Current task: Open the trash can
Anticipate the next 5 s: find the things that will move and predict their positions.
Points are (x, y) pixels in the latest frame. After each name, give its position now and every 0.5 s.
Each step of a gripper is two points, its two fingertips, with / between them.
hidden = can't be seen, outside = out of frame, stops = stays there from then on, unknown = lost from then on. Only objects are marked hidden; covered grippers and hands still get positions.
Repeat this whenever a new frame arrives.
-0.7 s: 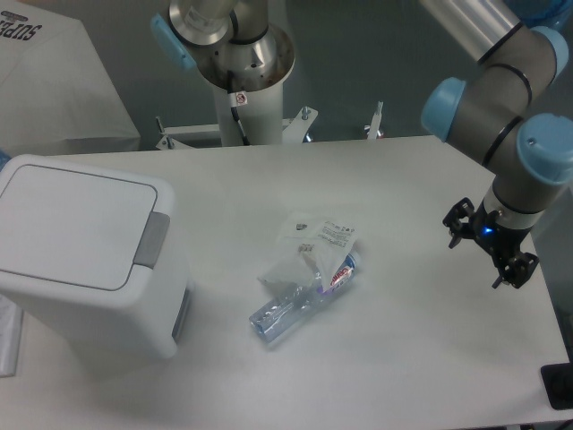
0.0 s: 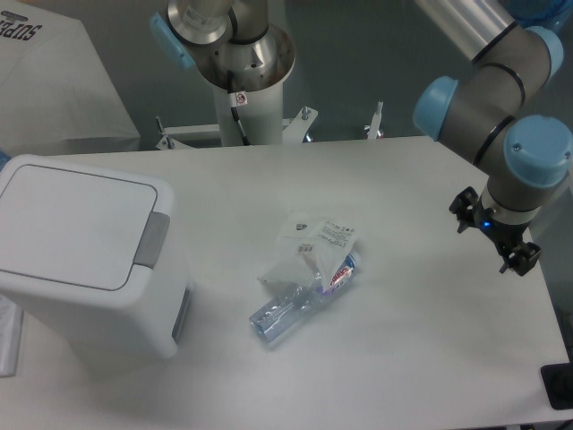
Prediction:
white trash can lid: (75, 227) (75, 227) (75, 227) (75, 227) (75, 227) (75, 227) (75, 227) (75, 227) (45, 209) (16, 190) (9, 186)
gripper: (504, 267)/(465, 230) (503, 259)/(463, 224) (464, 260)/(416, 233) (413, 273)/(355, 251) (306, 281)/(243, 260) (243, 257)/(178, 232) (219, 265)/(155, 240) (221, 268)/(157, 244) (222, 270)/(159, 246) (222, 272)/(160, 249) (239, 269)/(169, 247)

